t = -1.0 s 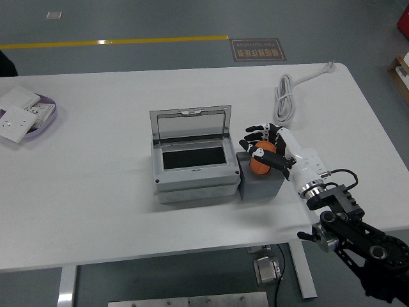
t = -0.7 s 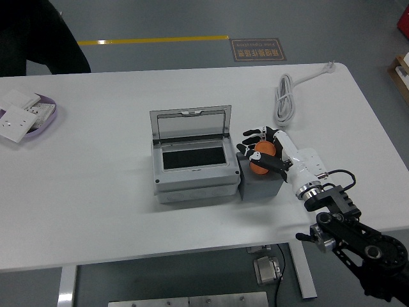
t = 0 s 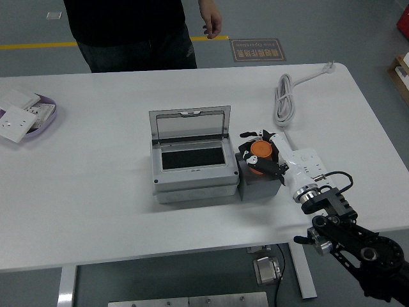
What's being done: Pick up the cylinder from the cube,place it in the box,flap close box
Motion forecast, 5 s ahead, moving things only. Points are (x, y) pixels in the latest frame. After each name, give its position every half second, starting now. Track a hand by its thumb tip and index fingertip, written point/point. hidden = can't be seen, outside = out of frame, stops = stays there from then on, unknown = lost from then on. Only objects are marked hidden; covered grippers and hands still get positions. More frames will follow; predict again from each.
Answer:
orange cylinder: (260, 157) (261, 157) (258, 141) (193, 153) (178, 156) (188, 152) (192, 155) (191, 160) (191, 165) (192, 164) hidden
tinted transparent box lid: (190, 123) (190, 123) (190, 123) (193, 124) (194, 124) (194, 124) (194, 124) (194, 124) (194, 125) (194, 131) (194, 143)
black and white robot hand: (243, 154)/(240, 136) (245, 152)/(242, 135) (242, 134)/(239, 123) (173, 156)/(167, 146) (157, 163)/(150, 154) (169, 160)/(163, 148) (174, 162)/(169, 149) (170, 159)/(166, 138) (169, 132)/(172, 110) (175, 120)/(179, 98) (179, 159)/(181, 136)
human hand on the left: outside (139, 54)/(136, 75) (167, 118)/(151, 140) (171, 114)/(153, 141) (172, 113)/(154, 140) (172, 113)/(154, 141) (172, 113)/(154, 141) (173, 113)/(154, 140) (173, 112)/(154, 140) (175, 113)/(154, 141) (176, 116)/(154, 143)
human hand on the right: (210, 35)/(211, 38) (230, 94)/(235, 109) (215, 112)/(231, 137) (215, 112)/(233, 138) (216, 111)/(235, 138) (216, 111)/(235, 138) (215, 111)/(235, 138) (216, 111)/(235, 137) (217, 109)/(235, 136) (218, 109)/(236, 136) (216, 115)/(241, 134)

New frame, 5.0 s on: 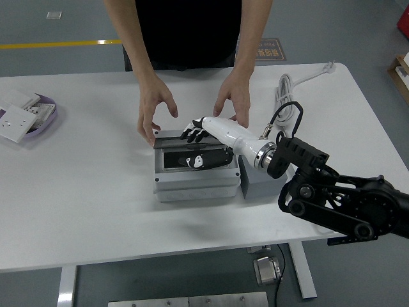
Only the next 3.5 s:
tinted transparent box lid: (194, 144) (195, 151) stops
black and white robot hand: (180, 161)/(181, 138) (190, 159)/(192, 137) (236, 121)/(240, 105) (302, 76)/(307, 68) (336, 62)/(342, 52) (336, 70)/(338, 59) (330, 72)/(331, 61) (337, 65)/(339, 56)
human hand on the left: (176, 116)/(154, 143) (148, 75)/(129, 98) (84, 22)/(72, 44) outside outside outside outside outside
human hand on the right: (215, 116)/(242, 134) (214, 84)/(233, 98) (167, 56)/(176, 65) outside outside outside outside outside

